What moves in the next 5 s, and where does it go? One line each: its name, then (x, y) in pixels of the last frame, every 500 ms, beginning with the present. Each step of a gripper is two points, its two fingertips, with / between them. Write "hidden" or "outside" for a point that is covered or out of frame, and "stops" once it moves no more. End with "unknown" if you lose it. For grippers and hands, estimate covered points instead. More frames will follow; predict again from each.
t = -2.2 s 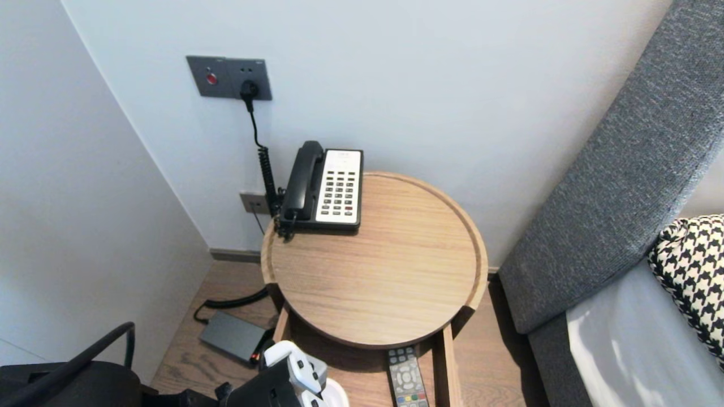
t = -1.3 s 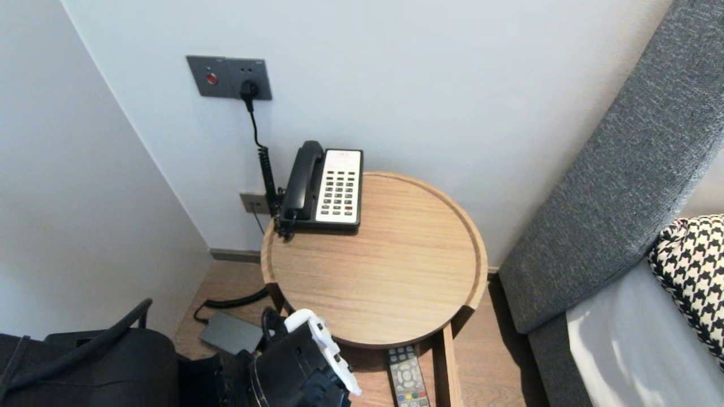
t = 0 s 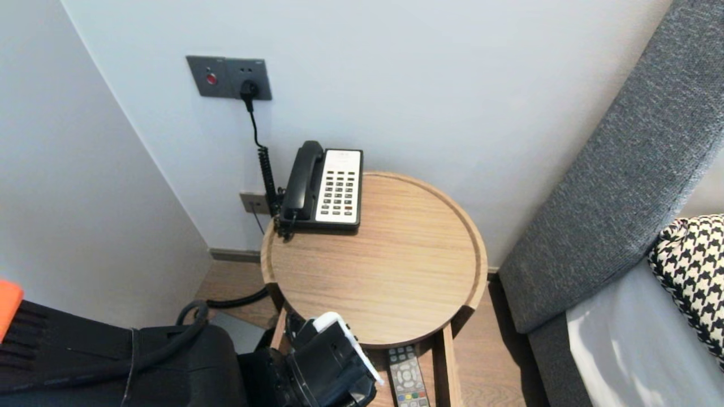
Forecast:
white round container: hidden hidden hidden hidden hidden (329, 396) (318, 369) (294, 291) (291, 279) (298, 283) (302, 284)
robot's left gripper: outside outside outside outside outside (297, 400)/outside (285, 378)/(339, 404) (262, 291)/(316, 299) (262, 290)/(312, 297) (275, 284)/(322, 291) (280, 289)/(327, 295)

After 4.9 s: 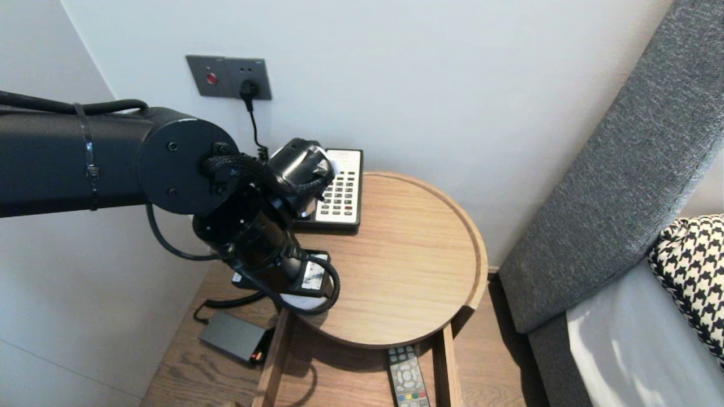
robot's left gripper: (281, 288)/(327, 294) (281, 289)/(327, 295) (281, 291)/(327, 298) (275, 290)/(332, 298) (266, 263)/(330, 268) (251, 295)/(255, 296) (279, 369)/(281, 370) (342, 391)/(344, 392) (406, 392)/(407, 393) (412, 389)/(415, 389) (382, 375)/(428, 387)

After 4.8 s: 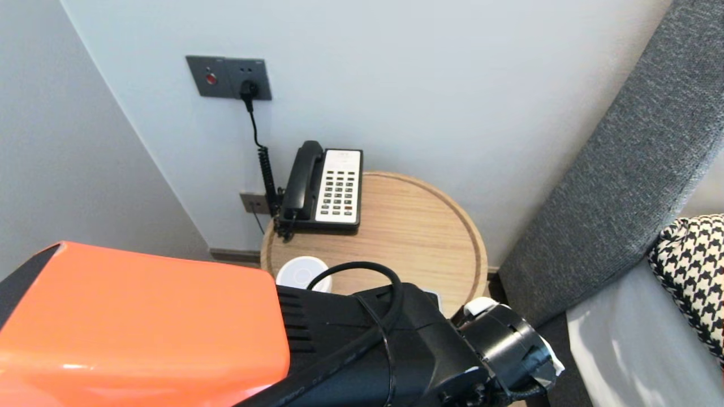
robot's left gripper: (390, 378)/(424, 387) (376, 377)/(435, 392) (369, 386)/(440, 399) (367, 406)/outside outside (360, 400)/(438, 397) (365, 389)/(440, 383) (378, 391)/(449, 385) (379, 389)/(447, 383) (381, 386)/(447, 380) (379, 386)/(444, 379)

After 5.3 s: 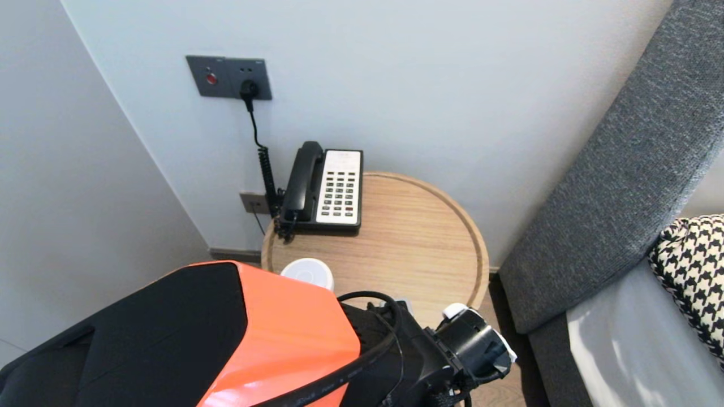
robot's left gripper: (376, 386)/(441, 380) (371, 390)/(435, 384) (369, 391)/(432, 386) (363, 395)/(427, 390) (349, 398)/(413, 394) (352, 394)/(415, 390) (358, 386)/(421, 382) (358, 386)/(423, 383) (362, 377)/(426, 374) (366, 372)/(428, 369) (375, 374)/(418, 371)

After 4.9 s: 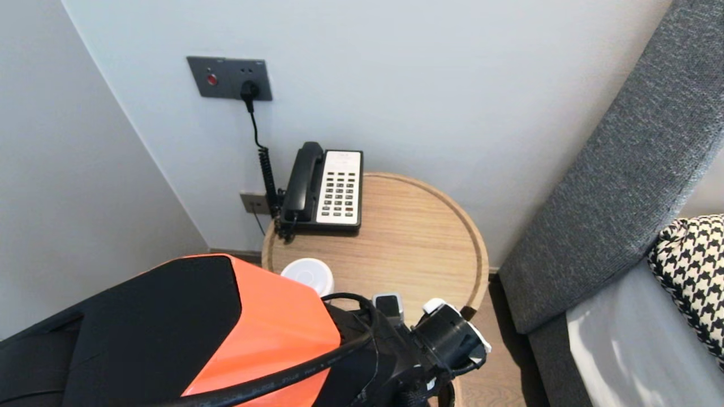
black remote control: hidden hidden hidden hidden hidden hidden hidden (392, 383) (386, 388) (378, 393) (373, 396)
robot's left gripper: (372, 373)/(421, 371) (382, 376)/(412, 375) (380, 376)/(411, 375) (376, 386)/(408, 386) (368, 401)/outside (373, 389)/(406, 400) (384, 381)/(416, 398) (383, 384)/(411, 406) (377, 384)/outside (365, 388)/outside (359, 388)/outside

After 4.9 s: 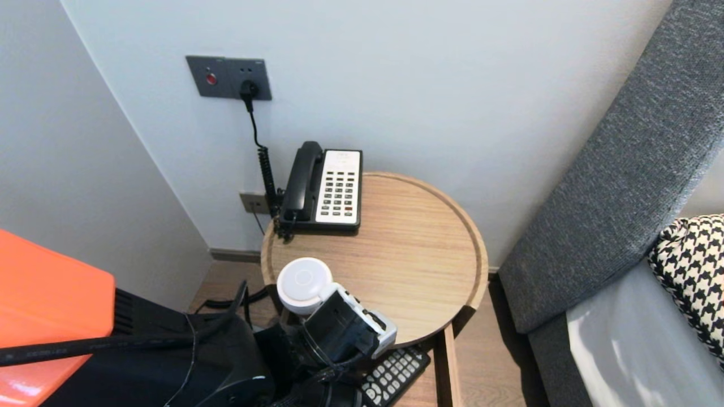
black remote control: (371, 396) (379, 399) (380, 405) (382, 406) (385, 399) (391, 354) (397, 301) (395, 283) (396, 280) (403, 291) (405, 293)
robot's left gripper: (357, 391)/outside (366, 389)/outside (365, 406)/outside (369, 406)/outside (371, 397)/outside (381, 354)/(408, 386) (378, 308)/(409, 326) (378, 285)/(409, 299) (381, 274)/(410, 287) (385, 288)/(414, 301) (384, 288)/(417, 304)

